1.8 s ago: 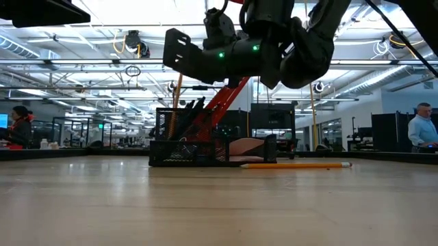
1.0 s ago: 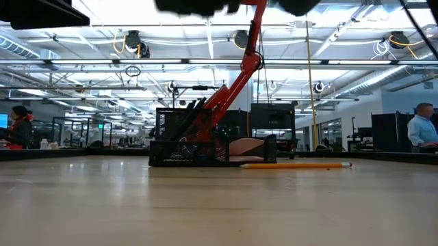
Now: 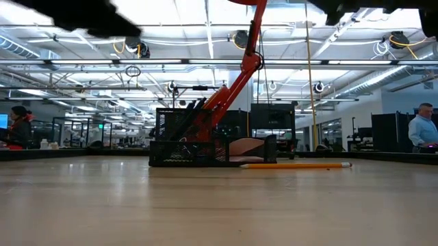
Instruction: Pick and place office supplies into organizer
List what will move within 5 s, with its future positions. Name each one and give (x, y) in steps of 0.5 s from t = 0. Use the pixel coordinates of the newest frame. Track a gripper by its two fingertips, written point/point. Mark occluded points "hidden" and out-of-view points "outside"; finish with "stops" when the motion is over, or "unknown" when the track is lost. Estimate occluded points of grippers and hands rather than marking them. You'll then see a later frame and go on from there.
yellow pencil with eraser: (296, 165) (296, 165) (296, 165) (296, 165) (296, 165) (296, 165) (302, 166) (317, 169) (324, 172) stops
robot's left gripper: (139, 32)/(134, 29) (256, 26)/(256, 23) (329, 76)/(337, 76) (336, 96)/(352, 101) (327, 134)/(343, 140) (326, 149)/(342, 156) (329, 174)/(345, 177) (335, 195)/(352, 202) (343, 204)/(350, 219) (340, 197)/(331, 212) (320, 201)/(314, 206)

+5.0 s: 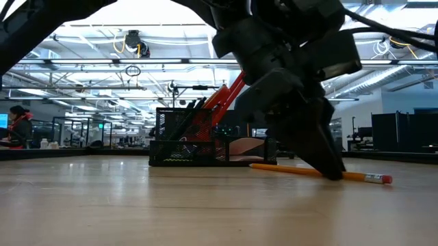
yellow pencil with eraser: (321, 173) (320, 173) (319, 172) (318, 172) (331, 139) (307, 61) (249, 0) (220, 14) (207, 52) (195, 80) (193, 89)
robot's left gripper: (323, 200)/(317, 206) (305, 210)/(297, 215) (304, 217)/(298, 220) (314, 209)/(311, 211) (343, 142)/(340, 142) (351, 26)/(349, 25) outside (231, 7)/(229, 6) (215, 38)/(213, 37) (206, 67)/(204, 66) (204, 86)/(203, 86)

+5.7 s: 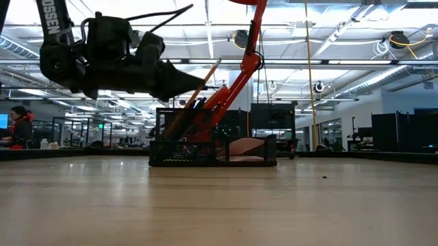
yellow pencil with eraser: (190, 103) (190, 108) (190, 114) stops
robot's left gripper: (206, 82)/(206, 82) (208, 101)/(208, 100) (208, 97)/(209, 95) (201, 48)/(201, 41) (164, 55)/(163, 54) (170, 138)/(170, 138) (166, 161)/(166, 162) (169, 158)/(169, 159) (156, 77)/(156, 77) (153, 39)/(153, 39) (158, 26)/(158, 26)
robot's right gripper: outside outside outside outside outside outside outside outside outside (365, 32)/(365, 32) (360, 44)/(360, 44)

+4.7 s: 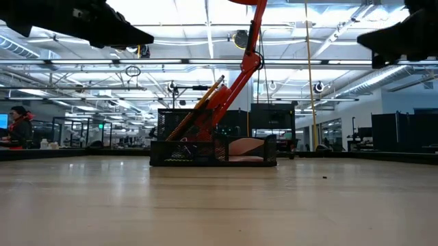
robot's left gripper: (155, 39)/(155, 39) (163, 34)/(162, 34) (127, 46)/(127, 46) (108, 52)/(108, 52) (104, 53)/(104, 53) (101, 49)/(101, 49) (91, 45)/(91, 45) (92, 55)/(92, 55) (95, 62)/(92, 61) stops
robot's right gripper: (362, 45)/(362, 45) (350, 58)/(350, 58) (349, 58)/(349, 58) (353, 43)/(353, 43) (354, 40)/(354, 40) (351, 50)/(351, 50) (361, 47)/(361, 47) (349, 59)/(349, 59) stops

